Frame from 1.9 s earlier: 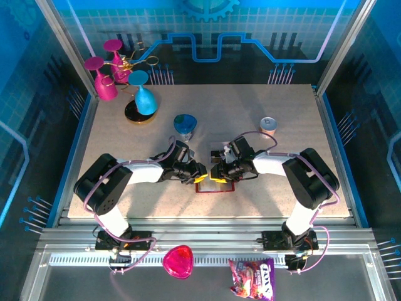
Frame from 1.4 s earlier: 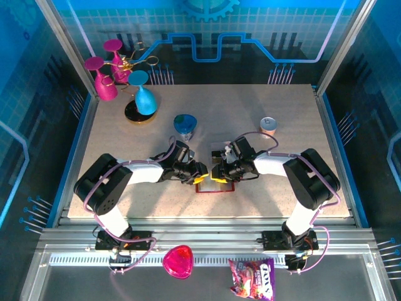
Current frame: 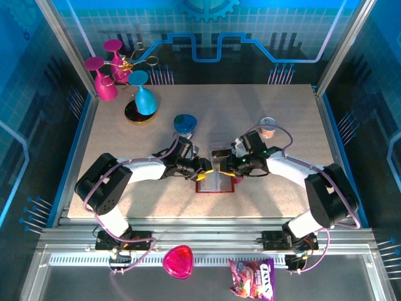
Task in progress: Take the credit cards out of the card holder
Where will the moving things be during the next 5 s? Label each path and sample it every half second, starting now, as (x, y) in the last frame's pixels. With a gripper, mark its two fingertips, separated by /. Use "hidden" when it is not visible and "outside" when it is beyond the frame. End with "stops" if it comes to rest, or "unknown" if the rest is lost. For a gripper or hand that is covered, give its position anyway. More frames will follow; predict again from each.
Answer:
robot's left gripper: (207, 175)/(213, 171) (219, 174)/(226, 169) (223, 179)/(231, 174) (220, 176)/(228, 171) (208, 179)/(215, 173) (205, 180)/(209, 177) (204, 181)/(207, 178) stops
robot's right gripper: (220, 170)/(224, 172) (236, 163)/(241, 166) (239, 167)/(244, 170) (236, 168)/(240, 171) (224, 173)/(229, 175) (216, 179)/(220, 180) (213, 180)/(215, 181) (212, 180)/(215, 181) (211, 180)/(215, 182) stops

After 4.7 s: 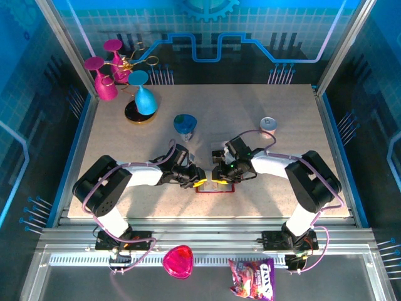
pale pink credit card: (207, 181) (209, 181) (211, 181) (210, 181) (210, 181) (211, 180) (215, 179) (220, 179) (222, 177) (224, 170) (225, 159)
robot's right gripper: (213, 180)/(217, 181) (214, 178)/(217, 180) (216, 178)/(219, 179) (216, 180)/(218, 181) (214, 179)/(216, 181) (215, 180)/(216, 180) (220, 178)/(221, 178) (225, 177)/(225, 177) (226, 177)/(226, 177) (227, 168)/(227, 168) (228, 152)/(228, 152)

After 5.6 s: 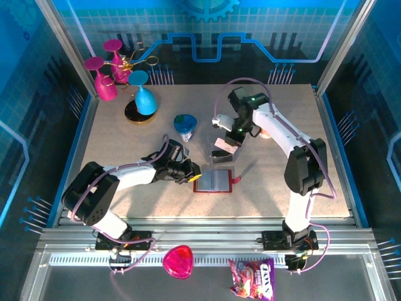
robot's left gripper: (198, 176)/(201, 174) (193, 177)/(196, 175) (192, 178)/(194, 176) (191, 177)/(193, 176) (191, 178)/(193, 176) (191, 178)/(193, 176) (191, 178)/(193, 176) (191, 178)/(193, 176) (193, 178)/(195, 176) (195, 179)/(196, 179) (196, 181)/(197, 180)
robot's right gripper: (228, 144)/(228, 144) (224, 136)/(224, 136) (221, 141)/(221, 141) (220, 145)/(220, 145) (219, 145)/(219, 145) (221, 143)/(221, 143) (221, 142)/(222, 140) (223, 133)/(224, 130) (222, 141)/(224, 140) (217, 158)/(217, 158) (210, 170)/(211, 170)

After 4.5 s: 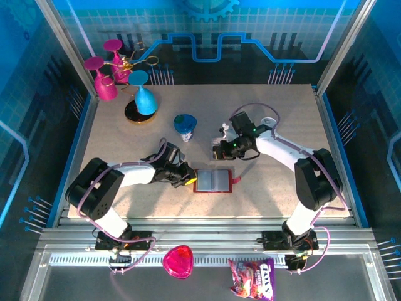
robot's right gripper: (217, 158)/(217, 158) (210, 170)/(211, 170) (207, 174)/(209, 175) (204, 180)/(208, 181) (204, 181)/(210, 182) (204, 181)/(210, 181) (206, 180)/(212, 181) (207, 180)/(213, 181) (203, 178)/(208, 179) (205, 180)/(211, 181) (207, 179)/(212, 181)

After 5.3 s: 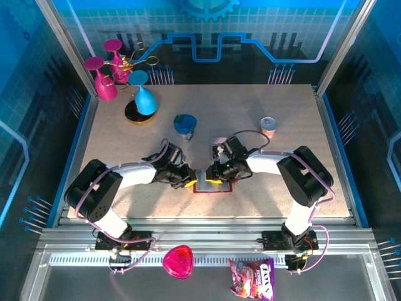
robot's left gripper: (194, 182)/(196, 181) (198, 178)/(202, 175) (198, 181)/(203, 178) (200, 180)/(203, 178) (202, 180)/(205, 178) (205, 176)/(208, 174) (213, 173)/(217, 170) (220, 177)/(228, 173) (219, 178)/(228, 174) (219, 179)/(227, 174) (214, 182)/(222, 177)
robot's right gripper: (206, 179)/(211, 181) (207, 179)/(211, 181) (207, 179)/(211, 181) (207, 179)/(211, 181) (207, 179)/(211, 181) (213, 173)/(217, 175) (231, 171)/(236, 173) (236, 174)/(242, 176) (236, 177)/(242, 179) (234, 178)/(238, 180) (227, 179)/(231, 180)

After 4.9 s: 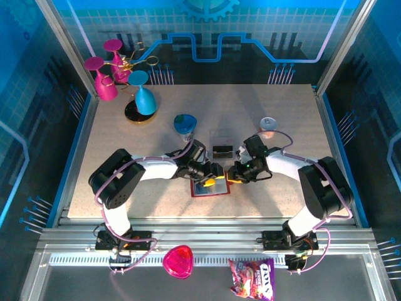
robot's left gripper: (215, 182)/(223, 177) (213, 182)/(222, 176) (212, 177)/(221, 172) (208, 176)/(217, 171) (206, 176)/(215, 171) (199, 181)/(206, 176) (198, 182)/(202, 179) stops
robot's right gripper: (228, 179)/(232, 180) (228, 179)/(234, 180) (234, 180)/(235, 180) (236, 181)/(236, 181) (235, 181)/(239, 182) (223, 175)/(228, 176) (210, 181)/(215, 182) (206, 182)/(209, 183) (205, 182)/(209, 183) (207, 182)/(212, 183) (208, 182)/(213, 183)

